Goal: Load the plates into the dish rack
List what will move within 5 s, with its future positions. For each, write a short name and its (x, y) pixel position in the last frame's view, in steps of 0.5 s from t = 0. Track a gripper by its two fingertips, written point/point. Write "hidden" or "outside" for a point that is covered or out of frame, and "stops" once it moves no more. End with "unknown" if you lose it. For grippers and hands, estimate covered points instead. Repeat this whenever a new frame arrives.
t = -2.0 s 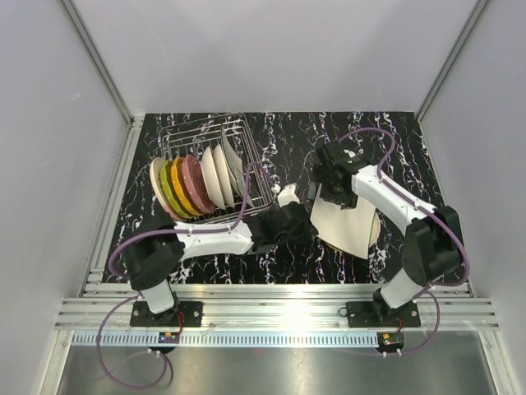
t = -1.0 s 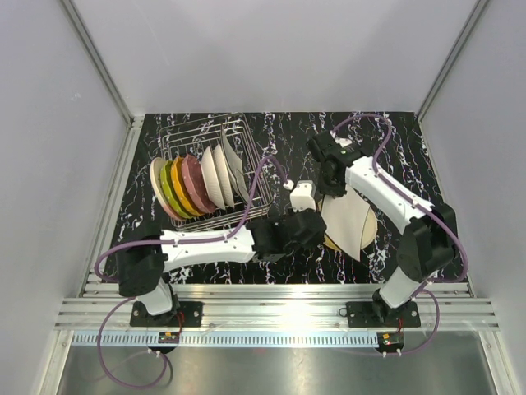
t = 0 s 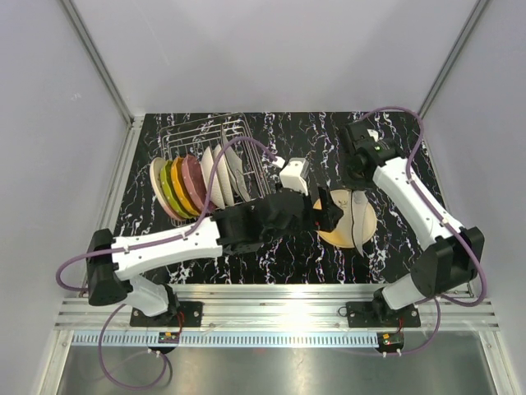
square white plate: (358, 217) (356, 213) (350, 203) (341, 193) (316, 174) (291, 155) (271, 145) (264, 156) (259, 161) (251, 163) (240, 167)
robot's left gripper: (312, 207)/(342, 211) (238, 168)/(269, 171) (160, 172)/(196, 169) (151, 178)/(188, 175) (138, 180)/(175, 173) (137, 180)/(174, 172) (136, 180)/(173, 172) (138, 180)/(174, 172) (140, 180)/(176, 173) stops
robot's right gripper: (351, 189)/(352, 189) (353, 193)/(354, 193) (352, 184)/(353, 184) (342, 176)/(343, 177) (317, 144)/(317, 145) (298, 118)/(298, 119) (273, 123)/(273, 124) (264, 139)/(264, 139) (258, 144)/(259, 144) (244, 138)/(248, 140) (239, 142)/(250, 144)

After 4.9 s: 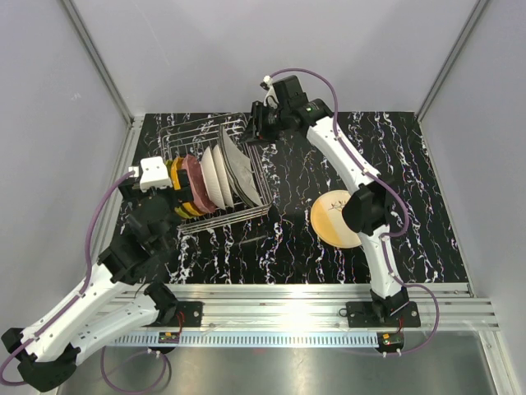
robot's left gripper: (142, 180)/(178, 174) (142, 180)/(179, 174) (142, 181)/(178, 175) (143, 181)/(179, 175) (144, 180)/(181, 174) (145, 180)/(182, 175) (146, 180)/(182, 175) (146, 180)/(182, 175) (153, 180)/(189, 176) (219, 198)/(248, 200) (256, 229)/(283, 229)
robot's right gripper: (240, 142)/(248, 144) (255, 143)/(271, 146) (310, 209)/(333, 209) (314, 236)/(328, 235) (312, 237)/(322, 236) (313, 232)/(320, 231) (312, 231)/(320, 230) (312, 230)/(320, 229) (315, 229)/(318, 228) (317, 227)/(317, 227) (312, 231)/(334, 231)

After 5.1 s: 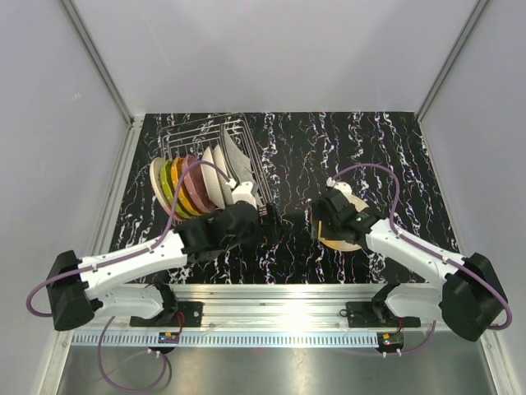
round yellow and cream plate with twig pattern: (342, 222) (343, 222) (342, 222) (340, 221) (344, 226) (344, 227) (343, 226) (343, 226) (343, 228) (343, 234) (343, 239)
robot's left gripper: (258, 230)/(285, 230) (255, 240)/(282, 240) (250, 240)/(276, 239) (247, 243)/(273, 242) (258, 251)/(284, 249) (276, 246)/(302, 243) (265, 252)/(290, 249) (259, 254)/(284, 251) (258, 254)/(283, 251) (263, 263)/(287, 259) (280, 255)/(303, 247)
robot's right gripper: (314, 232)/(336, 232) (311, 233)/(325, 232) (308, 225)/(313, 225) (309, 222)/(309, 222) (310, 231)/(310, 231) (309, 234)/(336, 235) (310, 233)/(328, 232) (310, 226)/(317, 225) (313, 225)/(313, 225) (314, 233)/(314, 233) (315, 244)/(315, 244)

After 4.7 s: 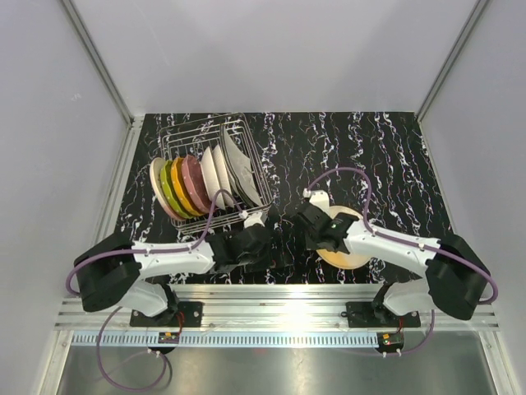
square white plate: (240, 167) (240, 166) (240, 164) (239, 162) (239, 162) (239, 160) (240, 158) (243, 158) (246, 157) stops
round yellow and cream plate with twig pattern: (342, 237) (344, 241) (345, 244) (345, 244) (345, 245) (346, 248) (348, 251) stops
robot's left gripper: (267, 265)/(292, 261) (282, 253)/(305, 244) (290, 247)/(311, 236) (279, 246)/(300, 234) (276, 245)/(297, 234) (281, 244)/(302, 233) (292, 243)/(313, 232) (302, 241)/(321, 230) (289, 244)/(311, 235) (283, 253)/(308, 255) (275, 269)/(301, 274)
robot's right gripper: (313, 240)/(313, 240) (313, 243)/(313, 243) (310, 246)/(320, 246) (308, 253)/(321, 253) (314, 251)/(316, 251) (313, 252)/(313, 252) (315, 250)/(315, 250) (305, 251)/(305, 251) (306, 248)/(321, 248) (316, 248)/(338, 251) (326, 242)/(334, 244)

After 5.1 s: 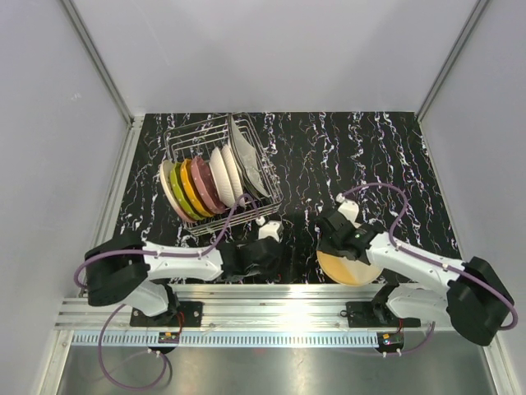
round yellow and cream plate with twig pattern: (350, 253) (333, 259) (316, 264) (316, 264) (316, 264) (315, 264) (318, 262) (327, 266) (325, 272) (317, 277) (314, 279)
robot's left gripper: (270, 271)/(296, 275) (255, 271)/(280, 274) (238, 264)/(263, 265) (232, 262)/(257, 262) (225, 256)/(250, 254) (222, 256)/(248, 255) (223, 256)/(249, 255) (223, 255)/(249, 254) (216, 254)/(243, 254) (233, 257)/(256, 253) (259, 262)/(282, 256)
robot's right gripper: (319, 244)/(328, 247) (288, 250)/(300, 250) (269, 266)/(287, 262) (286, 281)/(304, 273) (292, 291)/(308, 281) (296, 294)/(311, 284) (307, 292)/(319, 284) (306, 290)/(309, 288) (298, 288)/(298, 288) (286, 287)/(286, 287) (284, 289)/(284, 289)

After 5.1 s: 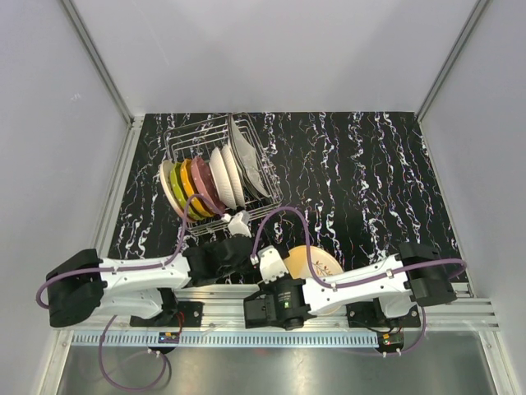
round yellow and cream plate with twig pattern: (314, 279) (310, 278) (307, 277) (302, 272) (299, 268) (298, 265) hidden hidden hidden (301, 219) (281, 160)
robot's left gripper: (267, 260)/(288, 253) (279, 270)/(297, 262) (288, 263)/(290, 262) (281, 262)/(284, 261) (278, 257)/(280, 257) (275, 256)/(278, 255) (269, 255)/(288, 251) (265, 241)/(290, 241) (255, 230)/(280, 235) (205, 205)/(234, 212) (167, 201)/(202, 200)
robot's right gripper: (284, 288)/(284, 288) (283, 283)/(283, 283) (279, 283)/(279, 283) (269, 288)/(294, 277) (264, 294)/(285, 286) (279, 286)/(288, 283) (273, 281)/(282, 278) (275, 274)/(280, 273) (294, 262)/(298, 260) (294, 211)/(298, 210) (275, 146)/(280, 144)

